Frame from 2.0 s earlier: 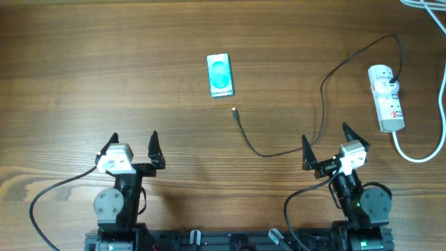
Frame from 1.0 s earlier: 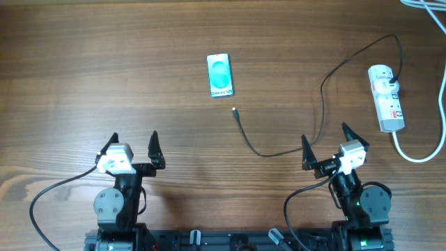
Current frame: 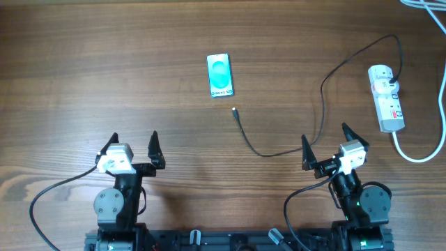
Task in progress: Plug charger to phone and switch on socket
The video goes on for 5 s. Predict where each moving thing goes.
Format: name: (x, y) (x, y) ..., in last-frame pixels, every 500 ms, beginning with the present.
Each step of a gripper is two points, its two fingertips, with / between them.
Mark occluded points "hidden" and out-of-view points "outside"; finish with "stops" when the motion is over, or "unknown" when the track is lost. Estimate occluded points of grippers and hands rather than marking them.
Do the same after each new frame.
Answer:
robot's left gripper: (117, 134)/(153, 132) (117, 134)/(153, 132) (117, 134)/(153, 132) (117, 134)/(153, 132) (117, 134)/(153, 132) (117, 134)/(153, 132) (115, 131)/(151, 129) (114, 123)/(149, 125) (117, 87)/(155, 73) (168, 67)/(168, 67) (203, 84)/(232, 77)

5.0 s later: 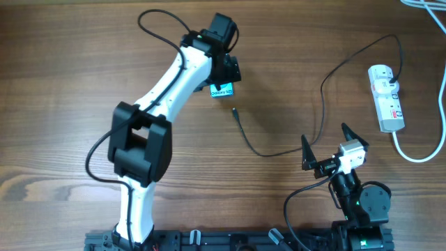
blue-screen smartphone: (220, 75) (220, 76) (216, 83) (203, 110) (199, 116) (199, 116) (197, 116) (192, 116) (186, 115) (183, 115) (180, 116)
robot's left gripper: (203, 84)/(232, 77) (206, 92)/(234, 87) (209, 94)/(230, 90) (190, 126)/(212, 125) (189, 127)/(212, 126) (187, 124)/(218, 123) (185, 111)/(215, 105) (184, 113)/(214, 106) (176, 111)/(206, 107) (163, 115)/(194, 113) (165, 115)/(196, 113)

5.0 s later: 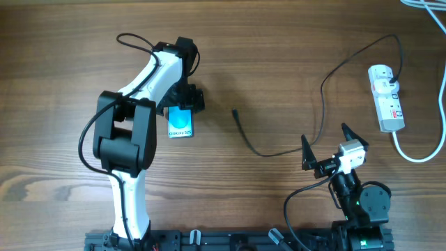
blue-screen smartphone: (180, 116) (180, 116) (183, 116) (183, 116) (185, 116) (186, 120) (195, 124) (196, 125) (192, 122) (191, 108) (195, 102)
robot's left gripper: (165, 115)/(196, 113) (167, 115)/(198, 112) (172, 116)/(198, 113) (171, 111)/(201, 108) (173, 110)/(198, 107) (176, 114)/(197, 113) (187, 119)/(207, 116) (189, 121)/(211, 119) (187, 121)/(215, 117) (194, 86)/(219, 84) (200, 86)/(210, 86)
robot's right gripper: (303, 136)/(341, 124) (304, 134)/(342, 122) (302, 130)/(339, 106) (265, 117)/(282, 108) (197, 160)/(220, 150) (192, 140)/(215, 132) (183, 132)/(201, 130) (194, 133)/(199, 133) (198, 129)/(198, 130) (193, 111)/(193, 111) (199, 111)/(199, 111)

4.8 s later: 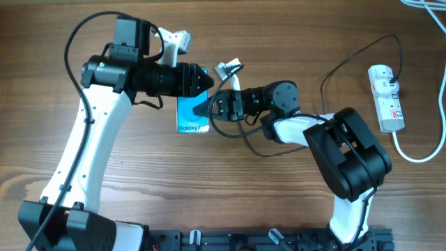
blue-screen smartphone: (193, 100) (199, 104) (198, 113) (194, 125) (190, 136) (198, 134) (206, 132) (210, 127) (214, 122) (209, 114) (192, 105)
robot's left gripper: (198, 83)/(213, 83) (208, 88)/(209, 88) (175, 102)/(176, 102) (194, 124)/(195, 124) (183, 132)/(190, 131) (183, 137)/(187, 136) (202, 133)/(203, 132) (227, 115)/(227, 114) (227, 116)/(227, 114) (227, 115)/(227, 114) (197, 101)/(197, 99)
robot's right gripper: (195, 111)/(195, 111) (203, 108)/(200, 106) (203, 123)/(212, 129) (205, 124)/(220, 128) (206, 118)/(222, 124) (206, 118)/(222, 124) (206, 118)/(222, 124) (206, 115)/(222, 124) (206, 115)/(222, 124) (242, 108)/(268, 104) (242, 122)/(255, 117)

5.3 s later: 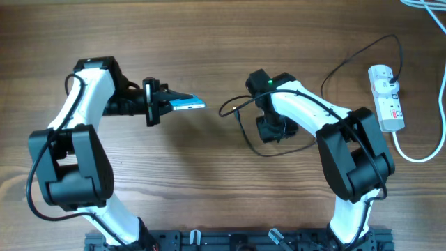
blue-screen smartphone: (183, 102) (161, 97) (162, 99) (160, 99) (161, 100) (169, 93) (190, 85) (194, 83) (197, 83) (200, 85) (205, 89)
black charging cable: (323, 99) (323, 99) (330, 100) (331, 101) (331, 101) (322, 104) (309, 108) (303, 103) stops
robot's left gripper: (192, 99)/(192, 98) (168, 92)/(168, 91) (169, 96)/(169, 95) (168, 97)/(168, 96) (168, 97)/(168, 96) (172, 87)/(172, 86) (198, 77)/(198, 77) (200, 77)/(200, 76) (203, 77)/(204, 76) (209, 78)/(209, 77) (212, 85)/(212, 84)
robot's right gripper: (272, 140)/(285, 137) (239, 118)/(250, 114) (253, 128)/(258, 126) (255, 120)/(260, 119) (258, 121)/(258, 121) (244, 126)/(244, 126) (210, 144)/(210, 144) (211, 125)/(211, 125) (211, 123)/(211, 123) (212, 123)/(212, 123) (211, 129)/(211, 129)

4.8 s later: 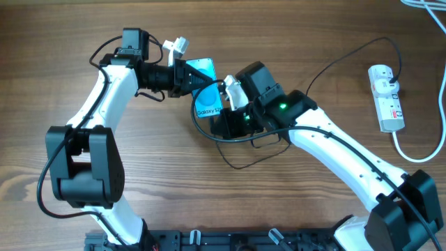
blue-screen smartphone: (204, 88) (207, 90) (208, 91) (210, 92) (212, 93) (214, 94) (217, 100) (218, 96) stops
black charging cable: (303, 105) (304, 107) (306, 105) (308, 106) (310, 107) (311, 108) stops
robot's left gripper: (212, 83)/(212, 83) (215, 86)/(215, 86) (216, 90)/(217, 90) (215, 97)/(216, 96) (215, 90)/(215, 89) (220, 91)/(221, 91) (224, 98)/(224, 97) (226, 91)/(226, 91) (226, 93)/(226, 93) (227, 91)/(227, 91) (226, 89)/(226, 89)
robot's right gripper: (213, 128)/(213, 128) (212, 129)/(213, 129) (195, 123)/(218, 121) (219, 104)/(244, 103) (213, 138)/(227, 134) (224, 135)/(224, 135) (204, 136)/(229, 131) (225, 104)/(234, 100) (221, 104)/(229, 104) (237, 89)/(243, 93) (212, 108)/(215, 108)

